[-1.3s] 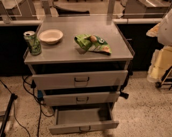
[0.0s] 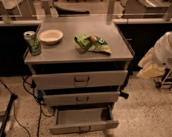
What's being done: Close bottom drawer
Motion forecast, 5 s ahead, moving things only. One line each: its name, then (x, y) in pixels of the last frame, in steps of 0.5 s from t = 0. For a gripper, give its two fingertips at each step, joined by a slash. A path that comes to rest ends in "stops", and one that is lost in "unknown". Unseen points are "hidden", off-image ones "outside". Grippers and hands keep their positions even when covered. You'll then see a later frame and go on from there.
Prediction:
white robot gripper with yellow fingers: (138, 65)/(137, 75) (124, 87)/(124, 91) (120, 94)/(120, 97) (119, 103)/(119, 105) (117, 115)/(117, 116) (113, 127)/(113, 129) (113, 129)/(113, 131) (110, 133)/(111, 135) (110, 134)/(110, 136) (110, 134)/(110, 136) (109, 133)/(109, 135)

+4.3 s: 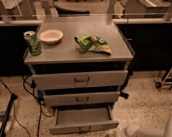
gray drawer with black handle: (84, 119) (84, 119) (84, 119) (84, 119) (84, 118) (84, 118) (84, 117) (84, 115) (83, 112) (83, 109) (83, 108)
white robot gripper with yellow fingers: (110, 134)/(110, 136) (109, 133)/(109, 135) (108, 132)/(108, 134) (106, 131)/(106, 133) (104, 129)/(104, 131) (102, 126)/(101, 128) (100, 124)/(99, 125) (98, 121)/(97, 123) (98, 117)/(96, 118) (97, 113)/(96, 115) (97, 111)/(96, 113)

